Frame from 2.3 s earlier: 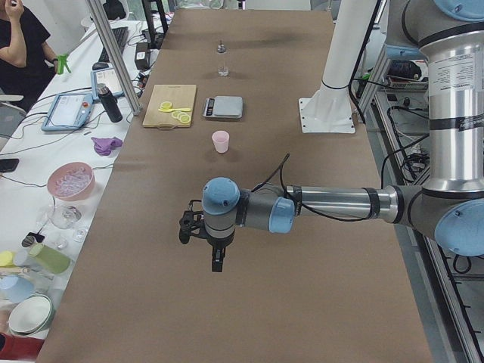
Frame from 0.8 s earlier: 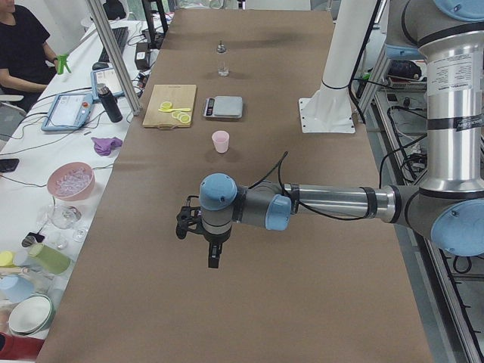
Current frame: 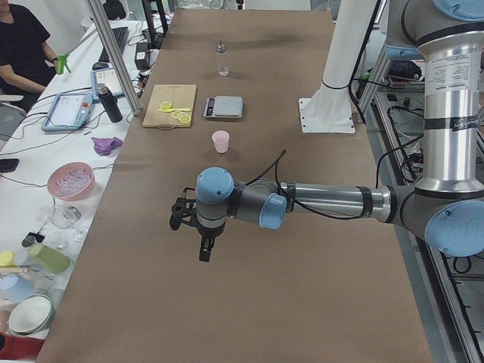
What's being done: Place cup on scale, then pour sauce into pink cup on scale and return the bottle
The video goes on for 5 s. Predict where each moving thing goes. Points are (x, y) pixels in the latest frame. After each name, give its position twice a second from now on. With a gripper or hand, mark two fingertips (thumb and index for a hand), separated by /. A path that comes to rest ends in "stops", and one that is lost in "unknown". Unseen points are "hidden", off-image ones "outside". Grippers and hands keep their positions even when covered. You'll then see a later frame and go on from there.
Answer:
hand on the left: (45, 88)/(50, 92) (45, 88)/(50, 92) (50, 74)/(55, 78) (55, 60)/(60, 63) (55, 64)/(60, 66) stops
robot's left gripper: (206, 256)/(212, 230) (205, 255)/(212, 229) (206, 252)/(213, 226) (206, 252)/(213, 226) (206, 247)/(212, 221) (198, 236)/(203, 210) (189, 192)/(192, 168) (200, 157)/(199, 137) (208, 145)/(205, 127) (216, 144)/(213, 128) (219, 148)/(217, 134)
robot's right gripper: (241, 10)/(243, 4) (239, 10)/(241, 5) (239, 12)/(241, 6) (239, 15)/(239, 9) (238, 15)/(238, 10) stops

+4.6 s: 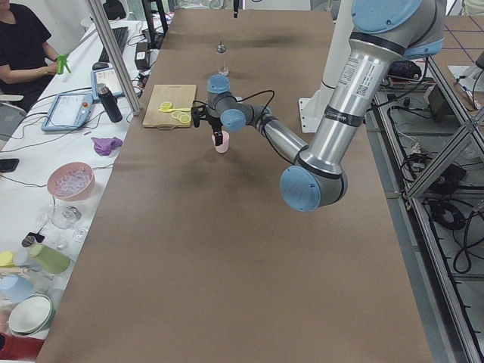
pink cup: (221, 141) (221, 141) (220, 140) (220, 137) (217, 127) (211, 106) (215, 96) (221, 95) (222, 96) stops
robot's left gripper: (217, 145)/(214, 129) (220, 149)/(217, 135) (221, 149)/(219, 139) (222, 143)/(222, 143) (217, 131)/(216, 130) (211, 108)/(211, 107) (219, 96)/(219, 96) (226, 97)/(226, 97) (226, 100)/(225, 99) (227, 100)/(226, 99) (230, 101)/(224, 92)

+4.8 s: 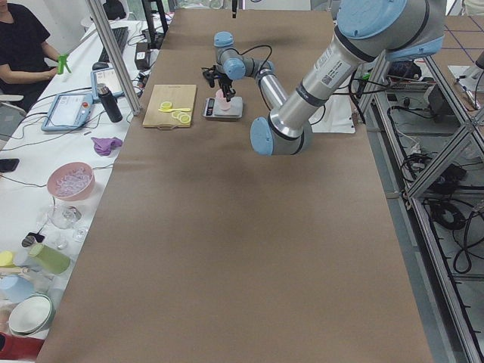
hand on the left: (54, 70)/(59, 69) (54, 71)/(58, 70) (48, 79)/(51, 81) (39, 93)/(40, 96) (30, 106)/(29, 112) (24, 114)/(22, 122) (19, 120)/(18, 128) stops
robot's left gripper: (228, 102)/(226, 98) (230, 100)/(223, 88) (233, 102)/(227, 89) (233, 106)/(227, 93) (231, 110)/(225, 97) (230, 111)/(225, 98) (229, 112)/(223, 99) stops
robot's right gripper: (235, 18)/(235, 14) (233, 17)/(233, 13) (237, 19)/(234, 15) (245, 35)/(242, 29) (244, 45)/(242, 37) (237, 48)/(234, 39) (236, 52)/(233, 42) (233, 59)/(230, 50) (233, 65)/(229, 56) (232, 66)/(228, 58) (228, 67)/(224, 58)

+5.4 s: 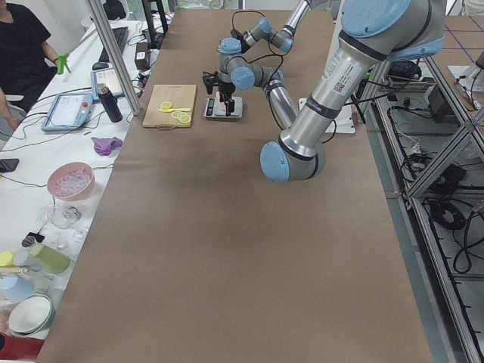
clear glass sauce bottle: hidden hidden hidden (206, 48) (207, 51) (208, 55) (212, 58) (216, 61) (218, 63) (216, 64) (214, 64)
robot's left gripper: (228, 116)/(222, 103) (228, 116)/(222, 103) (228, 117)/(222, 104) (215, 118)/(211, 104) (200, 138)/(200, 123) (190, 155)/(192, 139) (186, 159)/(187, 142) (185, 162)/(186, 145) (183, 166)/(185, 149) stops
robot's right gripper: (226, 66)/(222, 57) (222, 63)/(220, 57) (215, 57)/(212, 50) (205, 54)/(201, 45) (202, 55)/(197, 45) (211, 65)/(206, 54) (217, 66)/(213, 55) (220, 65)/(217, 56) (218, 71)/(214, 62) (216, 71)/(212, 63) (215, 67)/(212, 60)

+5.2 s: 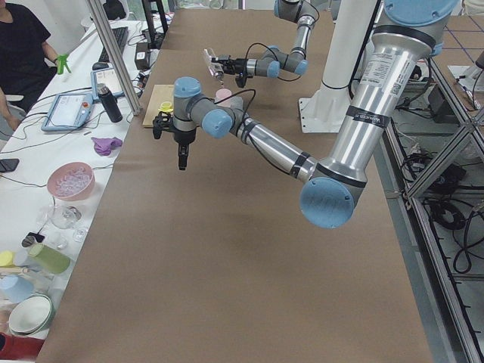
clear glass sauce bottle: (213, 64) (214, 65) (215, 66) (216, 67) (215, 65) (212, 54) (209, 41) (210, 36) (213, 38) (217, 40) (218, 41)
robot's right gripper: (215, 67)/(212, 60) (215, 66)/(211, 59) (215, 66)/(212, 58) (216, 71)/(214, 60) (215, 70)/(212, 58) (212, 54)/(210, 44) (209, 39)/(207, 31) (212, 43)/(211, 36) (216, 45)/(215, 38) stops

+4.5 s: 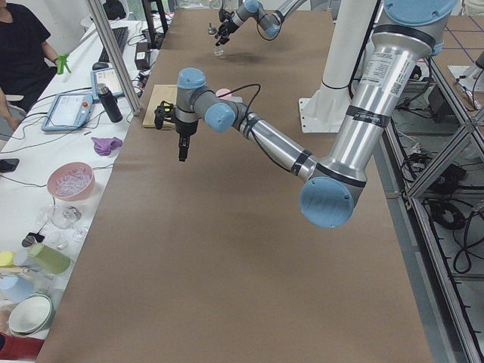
robot's left gripper: (182, 161)/(184, 144) (182, 162)/(184, 145) (182, 162)/(184, 145) (182, 162)/(184, 145) (182, 163)/(184, 146) (182, 164)/(184, 147) (182, 164)/(184, 146) (181, 165)/(183, 148) (180, 177)/(181, 160) (183, 218)/(187, 195) (203, 260)/(205, 234)
robot's right gripper: (217, 45)/(216, 38) (217, 46)/(216, 39) (218, 47)/(217, 40) (219, 48)/(218, 40) (227, 43)/(225, 34) (241, 33)/(239, 25) (241, 15)/(238, 11) (229, 11)/(227, 4) stops

